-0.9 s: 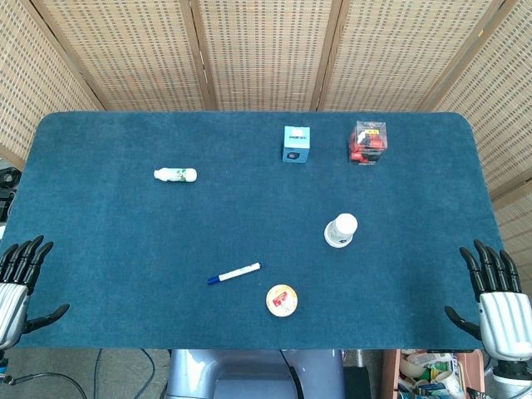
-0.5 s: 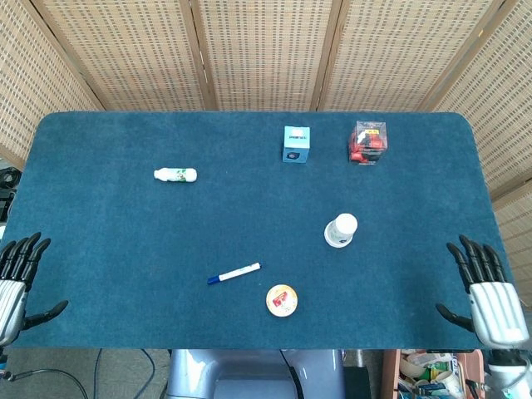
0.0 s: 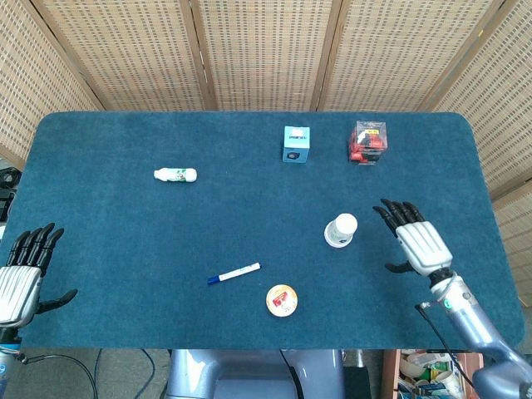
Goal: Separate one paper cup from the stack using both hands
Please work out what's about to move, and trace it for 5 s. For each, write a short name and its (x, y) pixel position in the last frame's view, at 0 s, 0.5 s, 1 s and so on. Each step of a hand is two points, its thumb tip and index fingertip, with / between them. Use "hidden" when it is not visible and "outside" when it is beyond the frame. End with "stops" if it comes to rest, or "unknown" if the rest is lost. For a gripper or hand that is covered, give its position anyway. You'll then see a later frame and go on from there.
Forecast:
stack of white paper cups: (341, 230) (341, 230) (341, 230) (334, 229) (300, 221) (264, 218) (255, 215) (255, 217) (254, 220) stops
white paper cup with green print: (340, 232) (340, 232) (340, 232) (333, 230) (297, 222) (260, 219) (251, 217) (250, 219) (250, 221) stops
left robot hand: (77, 291)/(63, 229) (78, 288)/(65, 227) (79, 286)/(68, 226) (88, 278)/(78, 218) (131, 241)/(129, 188) (179, 220)/(185, 178) (208, 223)/(214, 197) (222, 224)/(226, 206) (229, 224)/(232, 210) (232, 224)/(235, 213) (233, 228)/(237, 217)
right robot hand: (386, 265)/(373, 208) (364, 250)/(354, 199) (345, 244)/(336, 208) (337, 237)/(333, 212) (308, 227)/(306, 203) (274, 222)/(275, 198) (265, 218)/(268, 195) (265, 220)/(266, 197) (264, 223)/(265, 200) stops

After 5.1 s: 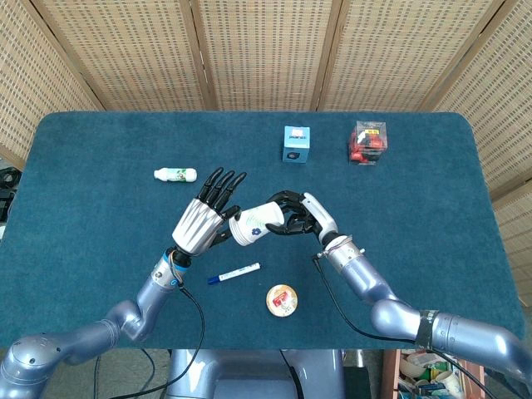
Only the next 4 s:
stack of white paper cups: (257, 223) (258, 221) (258, 221) (259, 221) (260, 220) (266, 217) (284, 210) (309, 212) (332, 214)
white paper cup with green print: (253, 224) (254, 222) (254, 223) (254, 222) (253, 222) (243, 219) (209, 213) (158, 213) (136, 214)
left robot hand: (234, 229)/(238, 218) (235, 226)/(237, 216) (235, 225)/(237, 215) (235, 225)/(237, 215) (234, 224)/(236, 214) (223, 222)/(225, 212) (190, 219)/(191, 209) (145, 218)/(150, 207) (124, 217)/(131, 206)
right robot hand: (266, 225)/(268, 202) (268, 223)/(270, 201) (269, 223)/(270, 200) (269, 224)/(270, 200) (270, 223)/(272, 200) (275, 220)/(277, 197) (291, 214)/(294, 192) (314, 217)/(316, 194) (335, 224)/(333, 198)

